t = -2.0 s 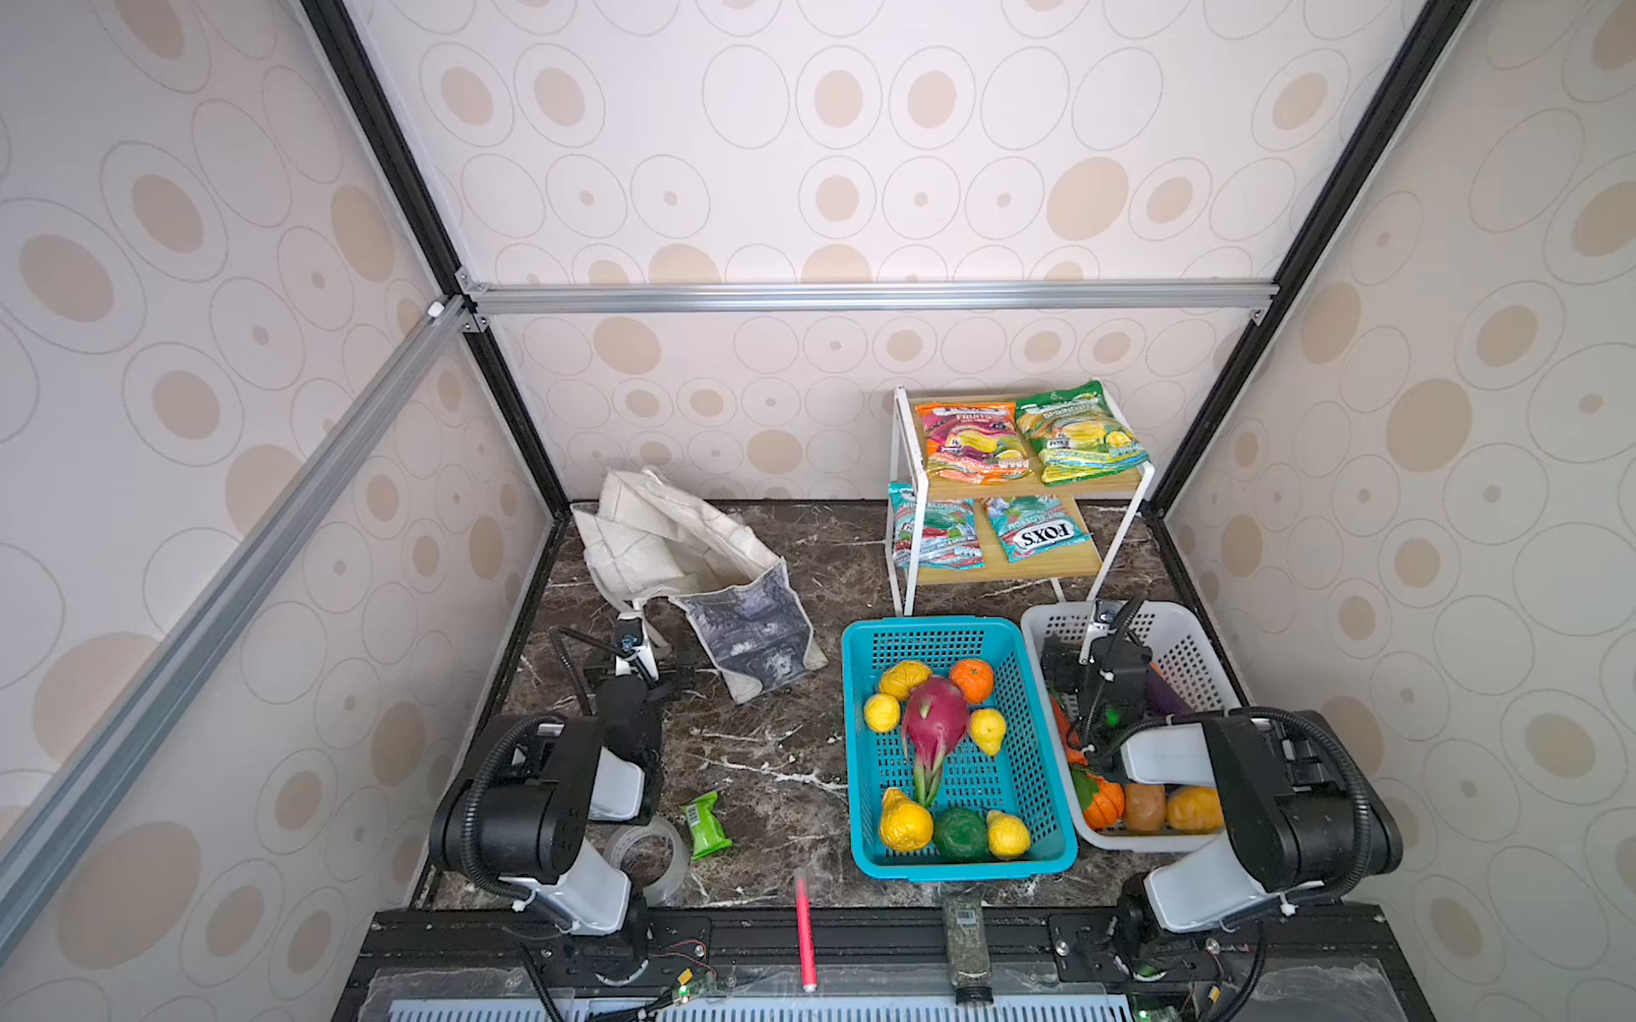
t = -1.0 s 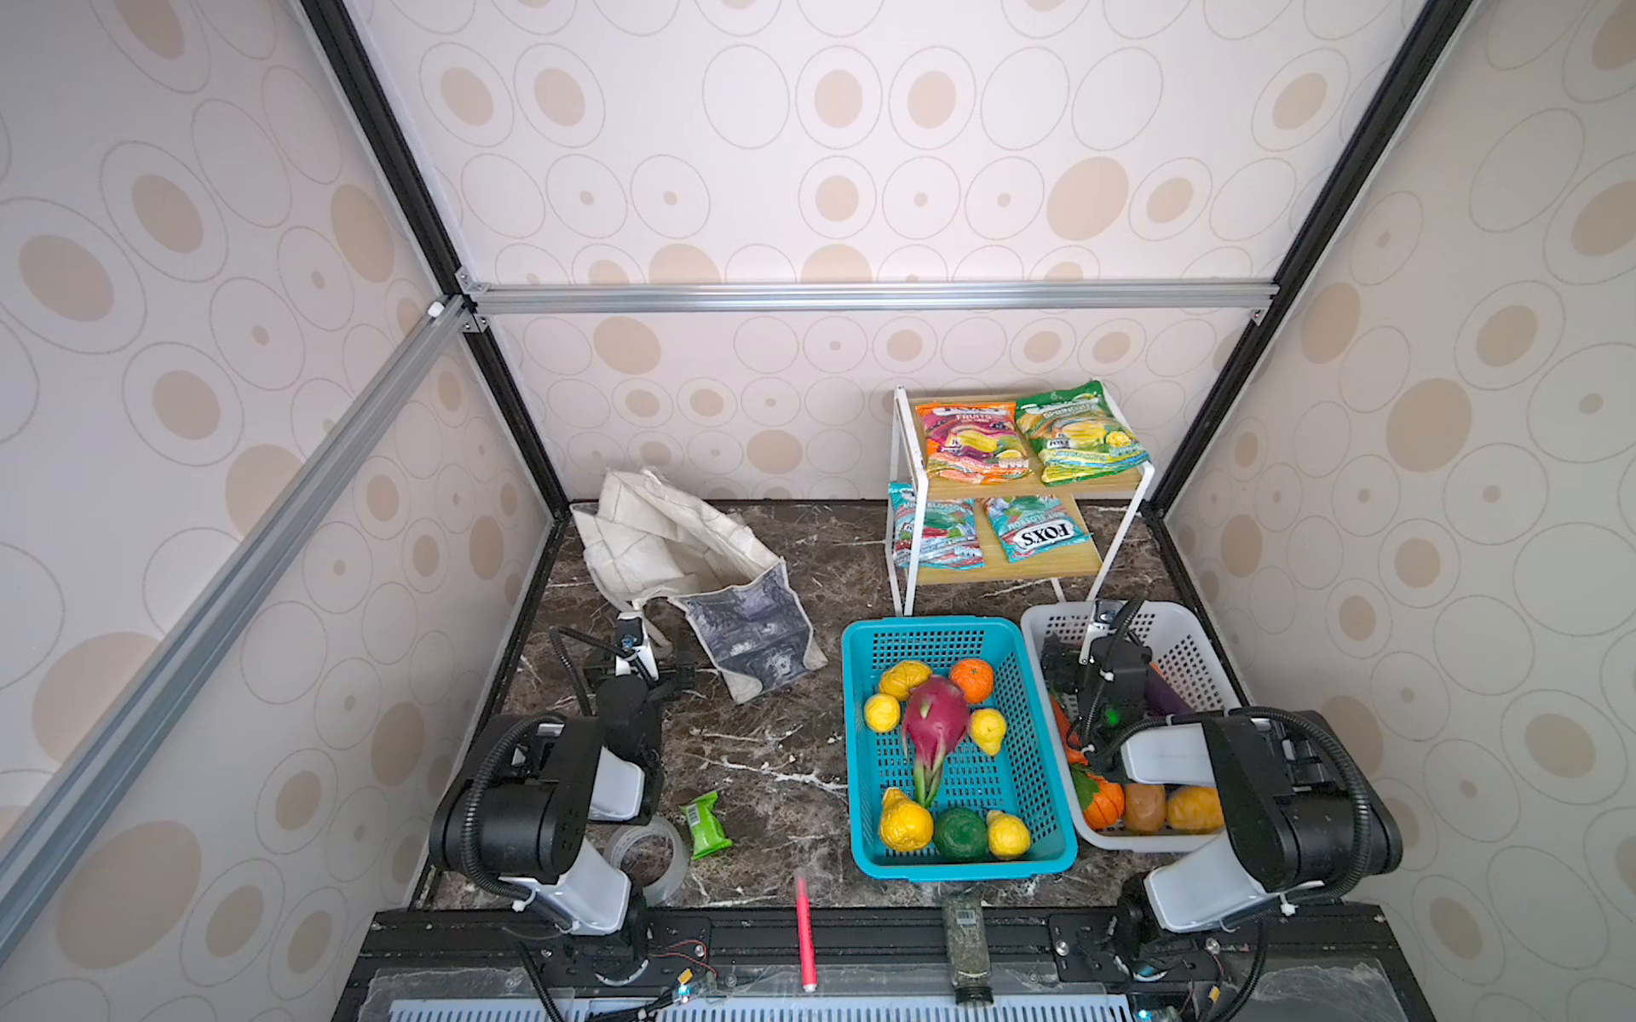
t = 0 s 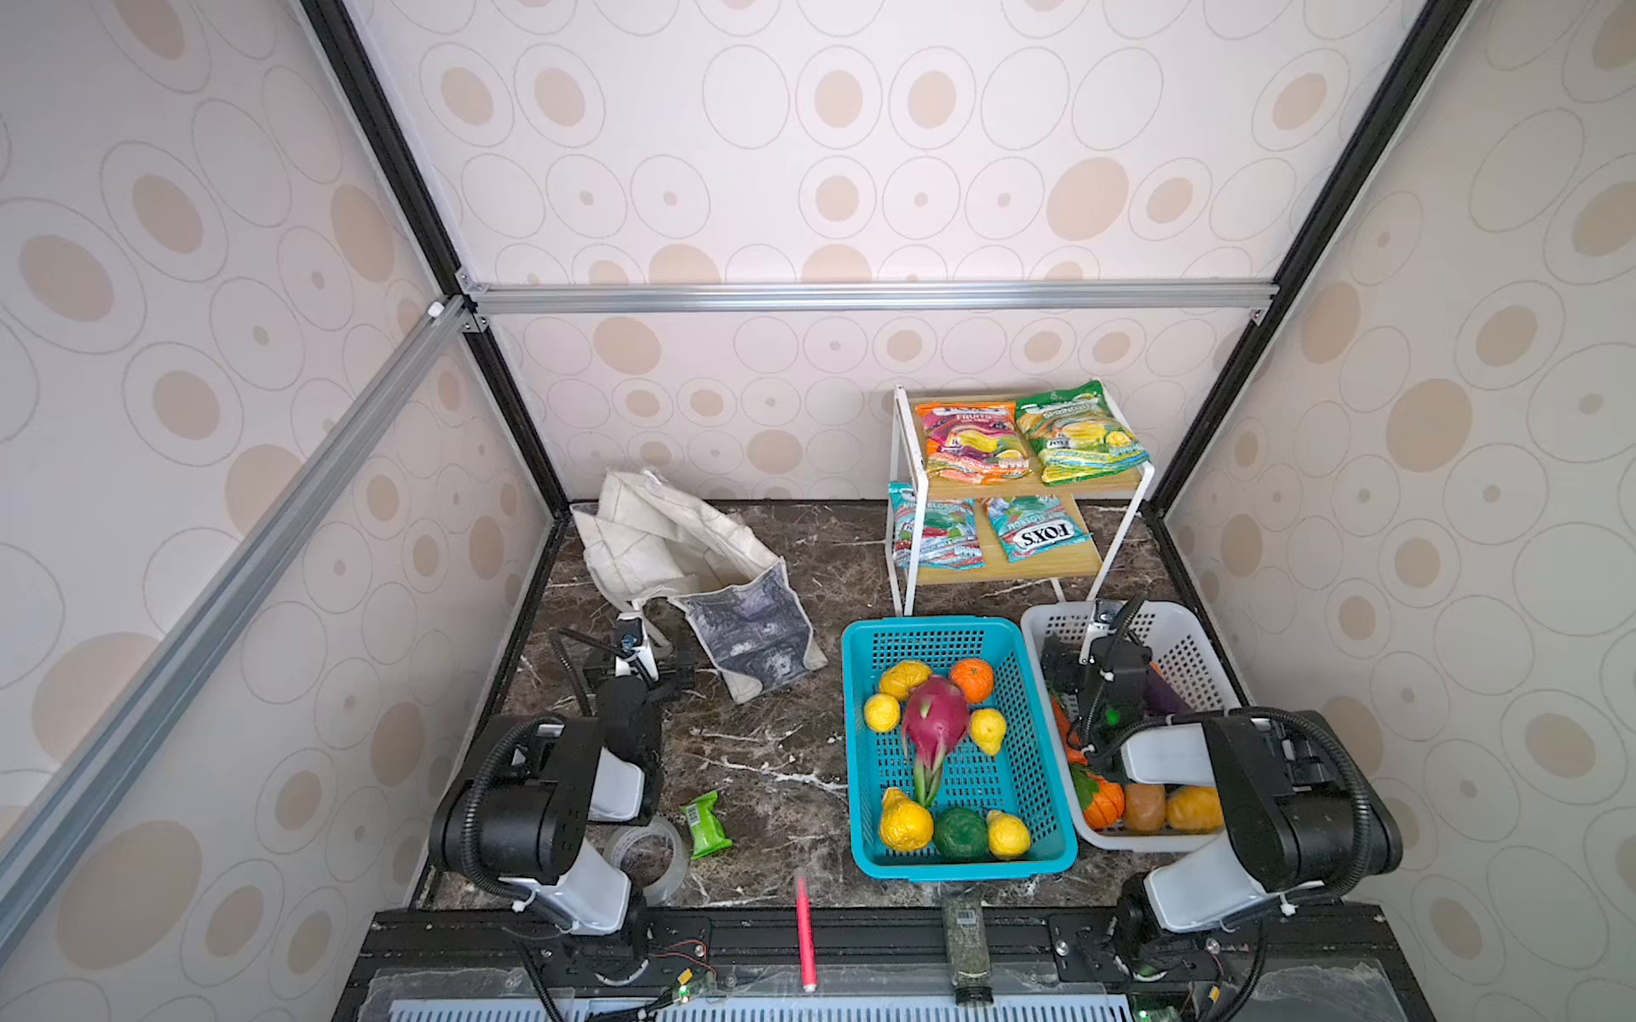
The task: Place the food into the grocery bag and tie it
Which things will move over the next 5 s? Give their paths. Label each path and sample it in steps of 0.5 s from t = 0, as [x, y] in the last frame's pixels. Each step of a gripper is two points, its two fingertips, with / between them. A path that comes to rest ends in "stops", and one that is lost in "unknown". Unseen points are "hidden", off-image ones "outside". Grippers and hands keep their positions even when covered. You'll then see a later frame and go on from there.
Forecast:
cream canvas tote bag: [698, 577] [698, 577] [698, 577] [698, 579] [696, 584] [674, 609] [611, 629] [613, 629] [688, 626] [699, 622] [703, 621]
robot's left gripper: [613, 639]/[677, 631] [571, 635]/[636, 610] [552, 535]/[618, 506] [696, 481]/[761, 471] [738, 517]/[766, 516] [645, 492]/[714, 475] [555, 639]/[608, 595] [626, 636]/[676, 603] [733, 612]/[781, 591] [630, 567]/[676, 533] [629, 668]/[653, 630]
robot's right gripper: [1058, 630]/[1122, 637] [1073, 597]/[1142, 606] [1044, 564]/[1105, 564] [927, 584]/[984, 556] [920, 591]/[977, 560] [915, 591]/[971, 561] [871, 618]/[921, 583] [809, 626]/[854, 586] [804, 627]/[849, 589] stops

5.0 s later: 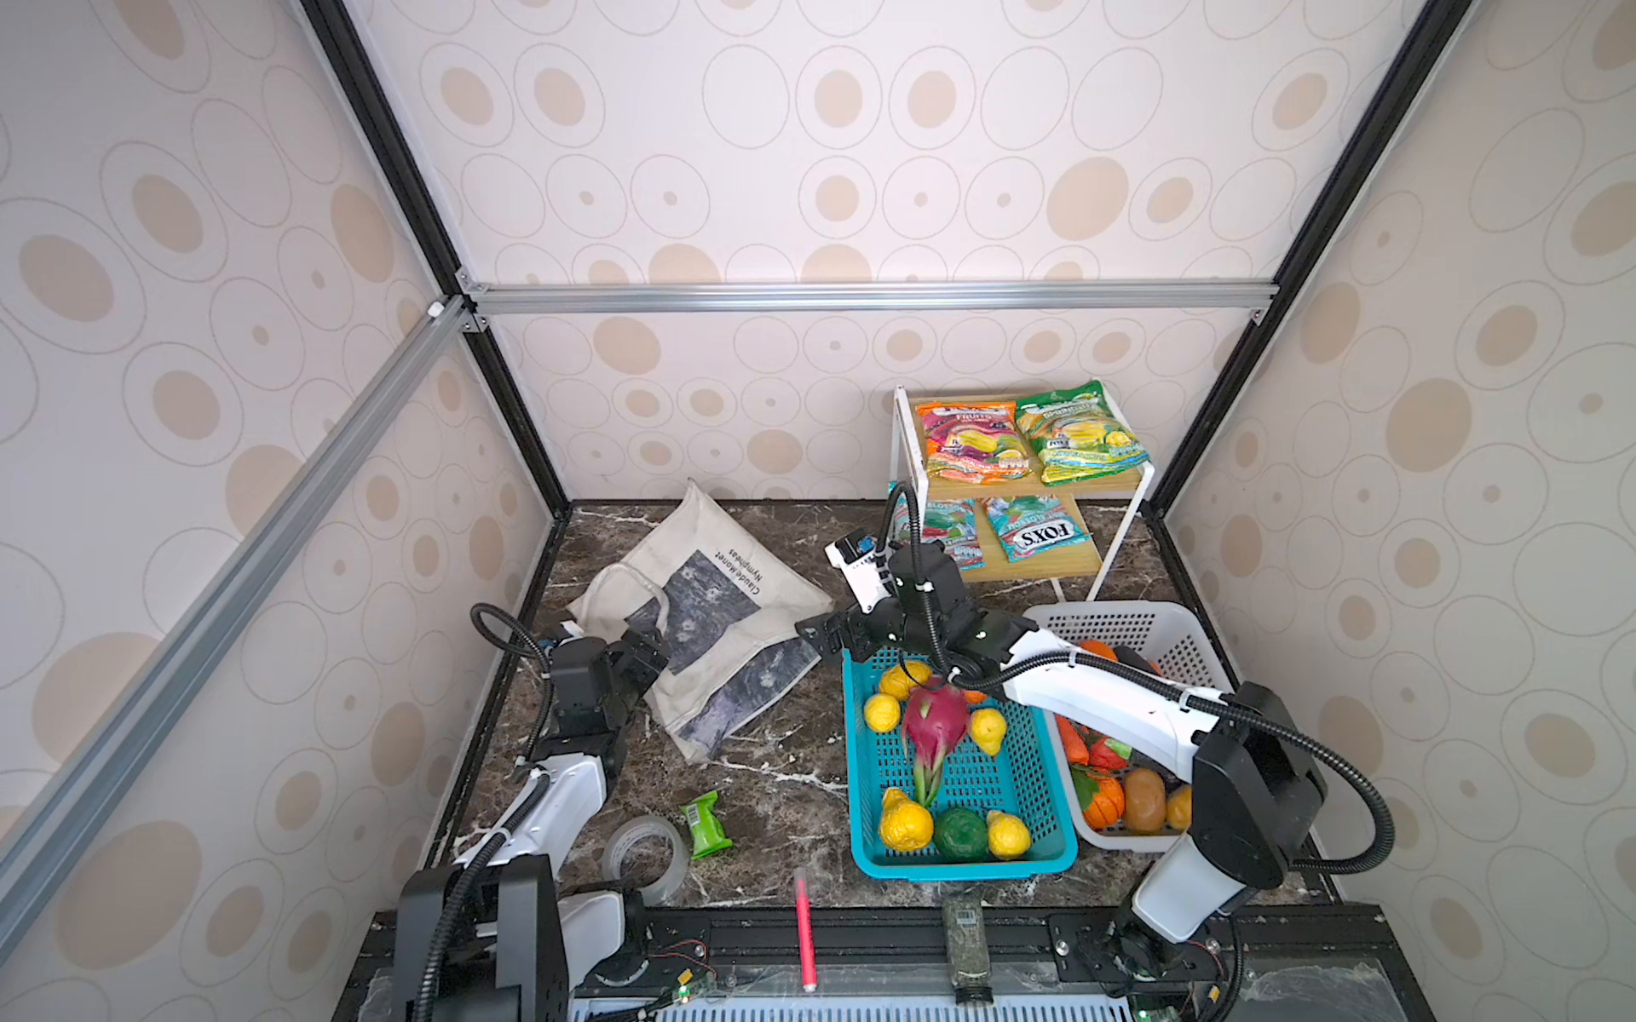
cream canvas tote bag: [703, 621] [706, 617] [715, 611] [721, 610] [721, 606] [710, 569] [698, 576] [675, 576] [693, 594] [733, 610] [737, 608]
robot's left gripper: [629, 668]/[653, 630] [644, 617]/[644, 617] [676, 542]/[677, 541] [688, 549]/[688, 549] [654, 548]/[680, 527] [578, 652]/[605, 609] [643, 662]/[645, 631] [630, 569]/[630, 569] [682, 566]/[682, 566] stops
robot's right gripper: [796, 627]/[841, 590] [788, 633]/[834, 595] [689, 637]/[740, 592] [658, 631]/[701, 611] [692, 595]/[693, 595] [719, 511]/[720, 511] [712, 524]/[713, 524] [725, 538]/[726, 538] [764, 590]/[765, 589] [760, 533]/[807, 518] [759, 562]/[800, 546]

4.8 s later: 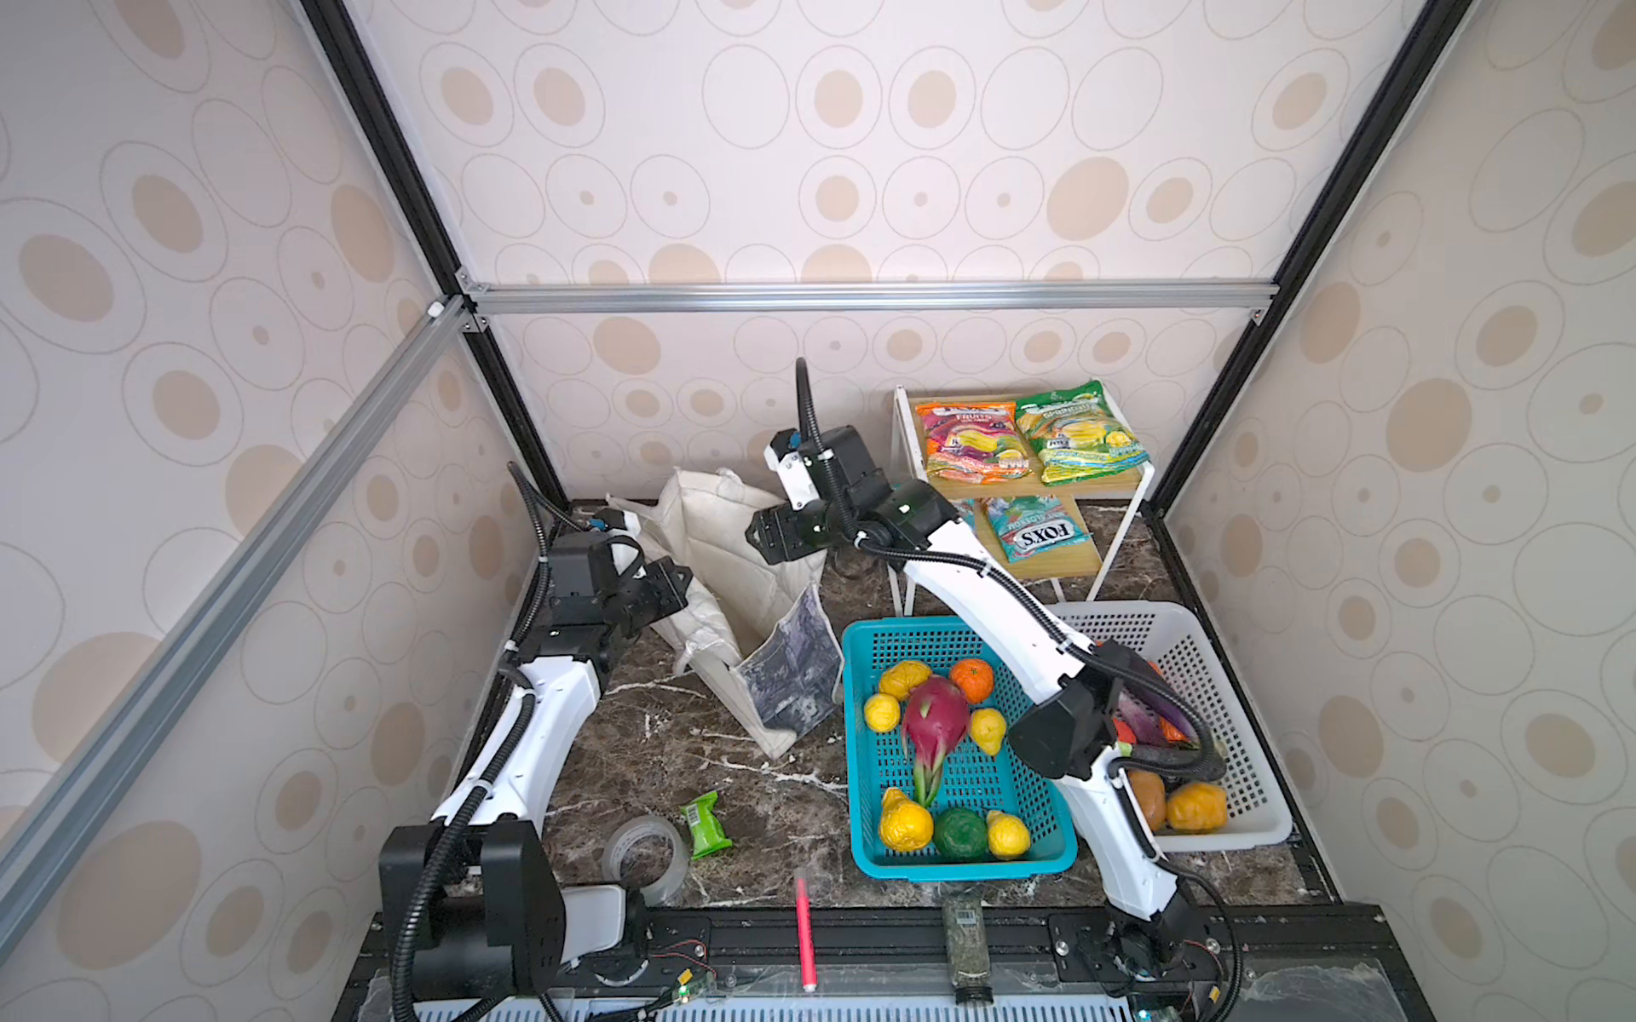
pink dragon fruit: [933, 726] [933, 726] [933, 726] [933, 726] [933, 726] [933, 726] [933, 726] [930, 728] [929, 728] [932, 694] [889, 601]
robot's right gripper: [745, 538]/[787, 522] [770, 548]/[823, 527] [780, 550]/[812, 540] [818, 559]/[819, 559] [816, 579]/[842, 570] [905, 615]/[972, 593] [922, 703]/[985, 697] [910, 712]/[971, 711] [904, 707]/[954, 707] [921, 694]/[967, 690] [879, 564]/[926, 544]

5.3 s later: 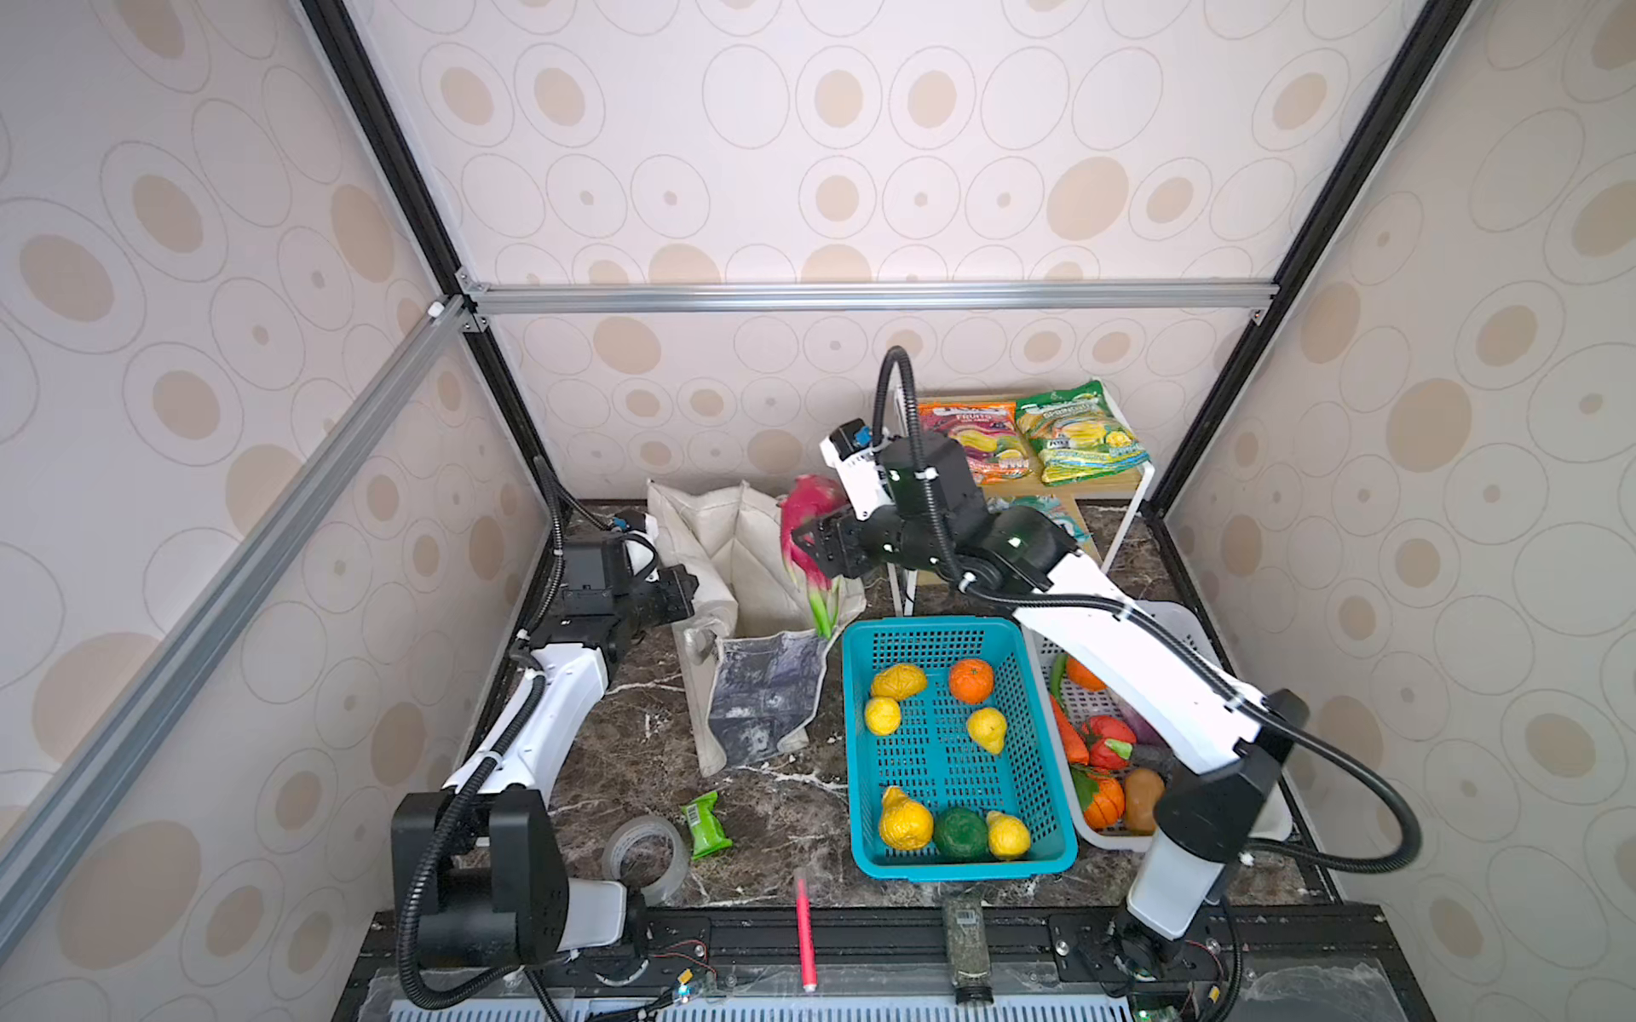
pink dragon fruit: [815, 537] [747, 540] [742, 579] [746, 595] hidden hidden hidden [762, 613] stops
robot's right gripper: [787, 532]/[831, 508] [719, 536]/[756, 513] [721, 579]/[755, 557] [738, 608]/[774, 590] [778, 602]/[815, 583] [764, 610]/[815, 586] [740, 537]/[804, 504] [933, 589]/[1005, 559] [928, 699]/[986, 691] [942, 723]/[992, 717] [933, 728]/[982, 719]

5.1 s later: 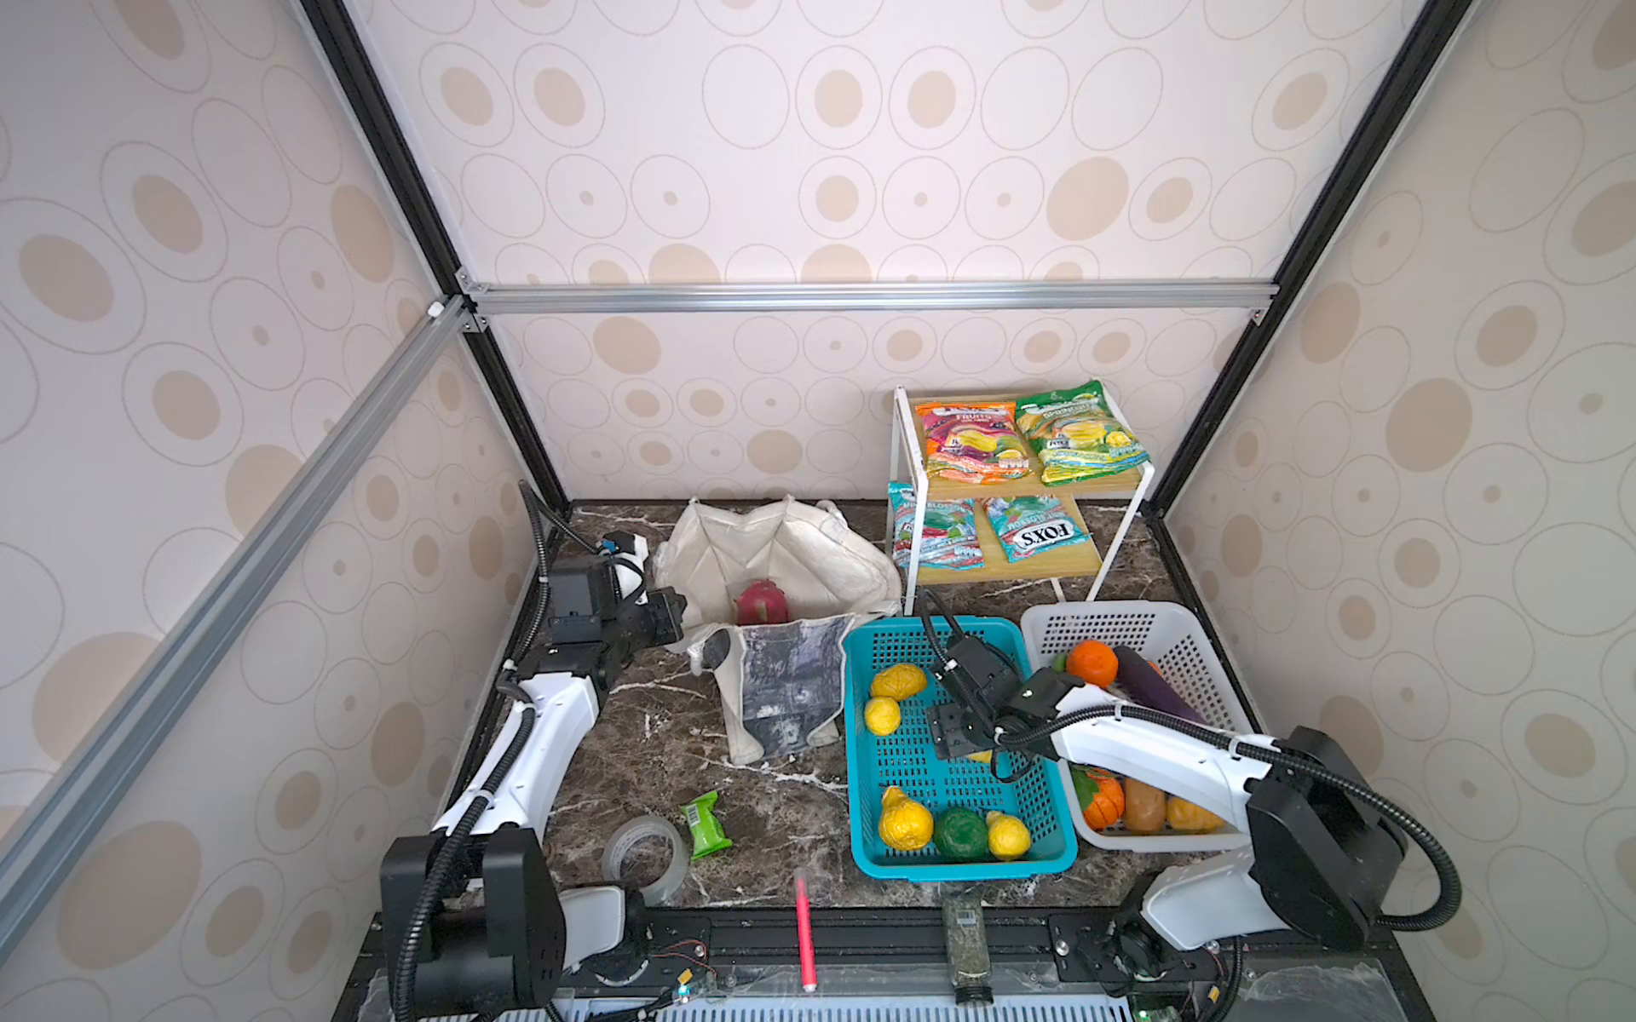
small yellow pear: [979, 738] [961, 695] [943, 651] [928, 616] hidden hidden hidden hidden hidden hidden hidden
robot's right gripper: [933, 729]/[982, 719] [938, 747]/[979, 737] [926, 712]/[959, 705] [874, 573]/[906, 564] [742, 588]/[771, 575] [744, 645]/[777, 631] [742, 635]/[797, 608] [805, 520]/[888, 491] [942, 620]/[1016, 606] [920, 739]/[974, 726] [941, 815]/[987, 804]

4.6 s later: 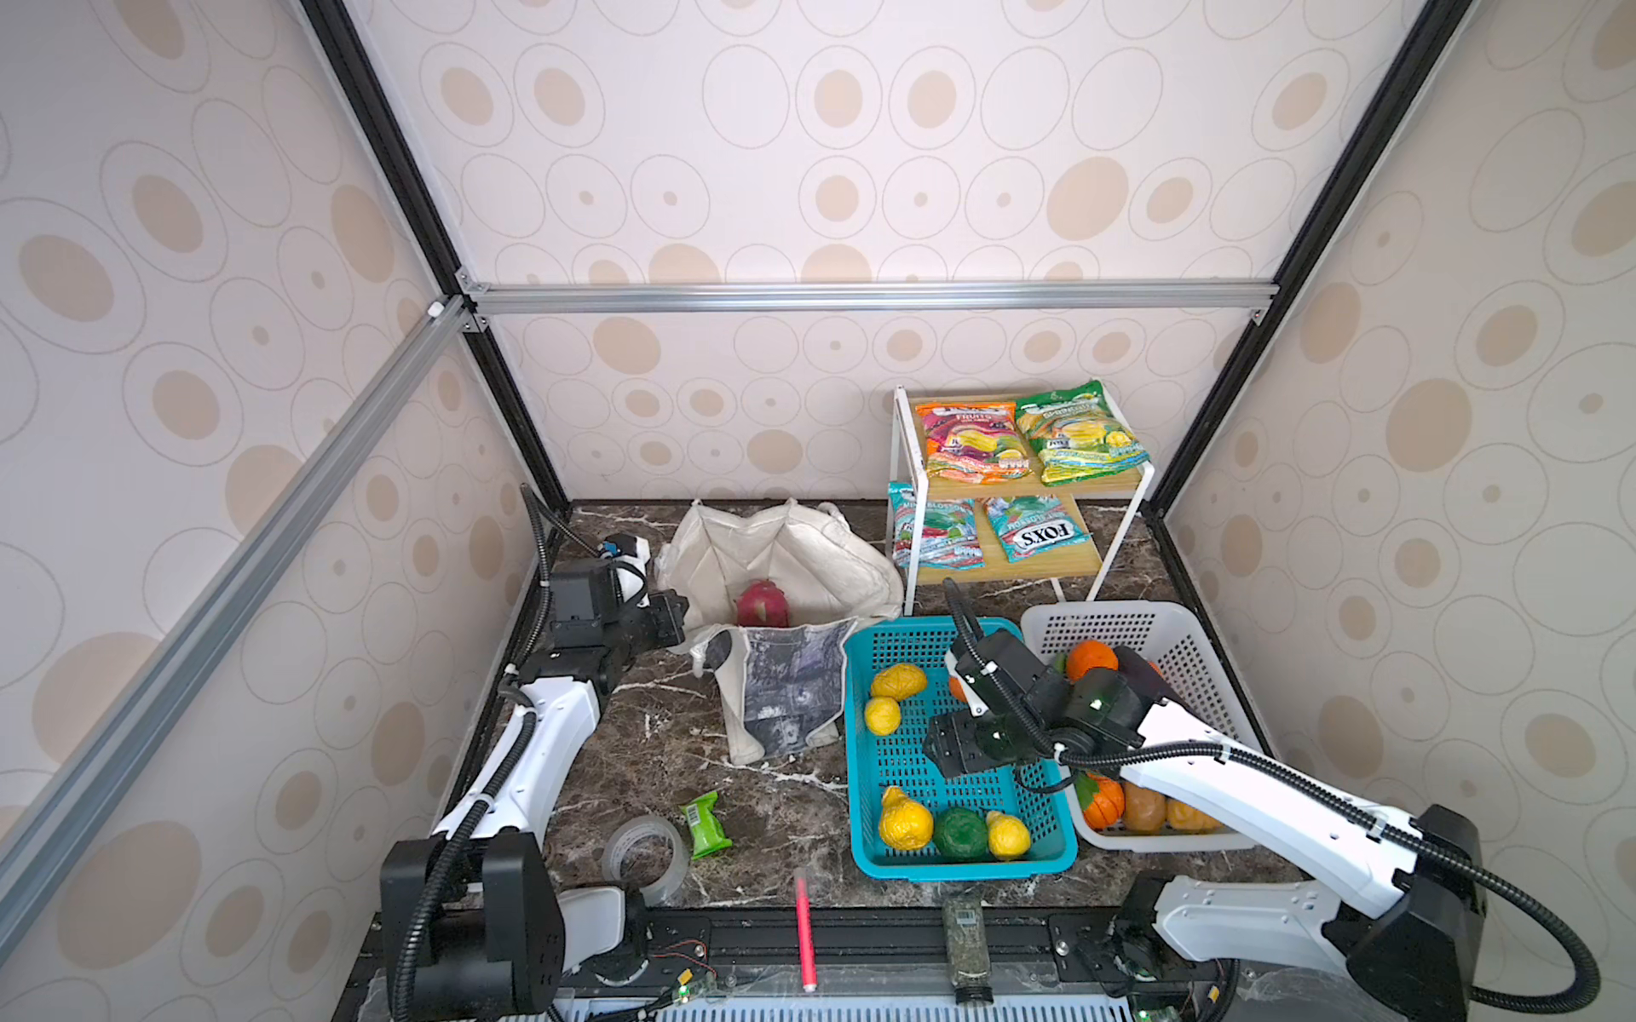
dark green round fruit: [961, 833] [961, 833] [958, 835] [961, 814] [961, 783] [963, 764] [946, 677] [865, 585] [798, 593] hidden hidden
robot's right gripper: [924, 753]/[973, 743] [937, 822]/[982, 811] [925, 832]/[968, 823] [928, 816]/[967, 809] [925, 766]/[970, 758] [935, 783]/[975, 776] [924, 681]/[965, 672] [835, 562]/[874, 550] [766, 600]/[801, 588] [762, 654]/[795, 642] [750, 656]/[805, 634]

